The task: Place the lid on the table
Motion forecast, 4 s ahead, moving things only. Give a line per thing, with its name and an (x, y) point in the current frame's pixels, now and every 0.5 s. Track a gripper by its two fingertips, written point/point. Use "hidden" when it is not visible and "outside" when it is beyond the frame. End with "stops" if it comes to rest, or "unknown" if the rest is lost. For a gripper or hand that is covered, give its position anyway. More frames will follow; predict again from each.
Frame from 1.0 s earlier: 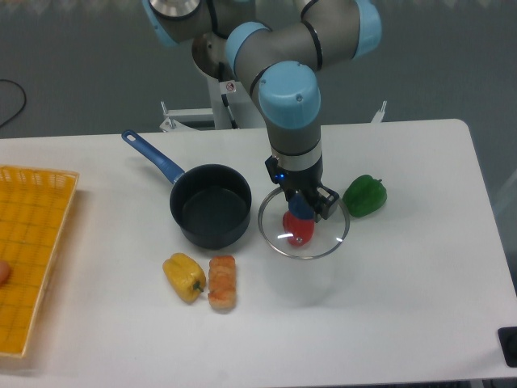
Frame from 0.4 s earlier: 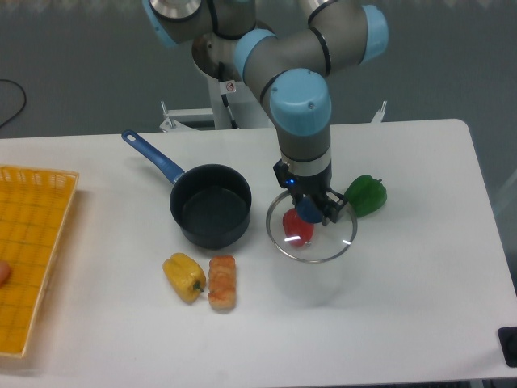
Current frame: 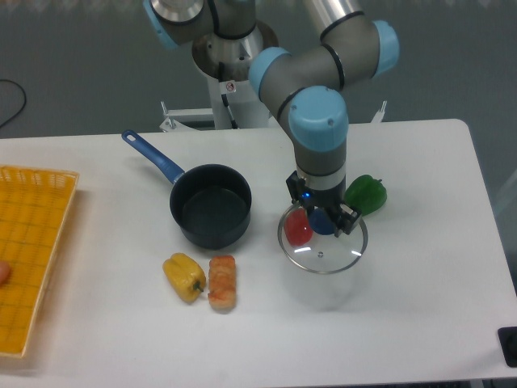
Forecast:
glass lid with blue knob: (322, 236) (329, 249) (338, 256) (341, 260) (343, 264) stops
gripper: (337, 232)/(312, 215) (343, 244)/(318, 228) (354, 254)/(330, 237) (366, 263)/(341, 247) (362, 263)/(337, 246) (366, 265)/(332, 243) (368, 266)/(332, 242) (370, 264)/(333, 239) unknown

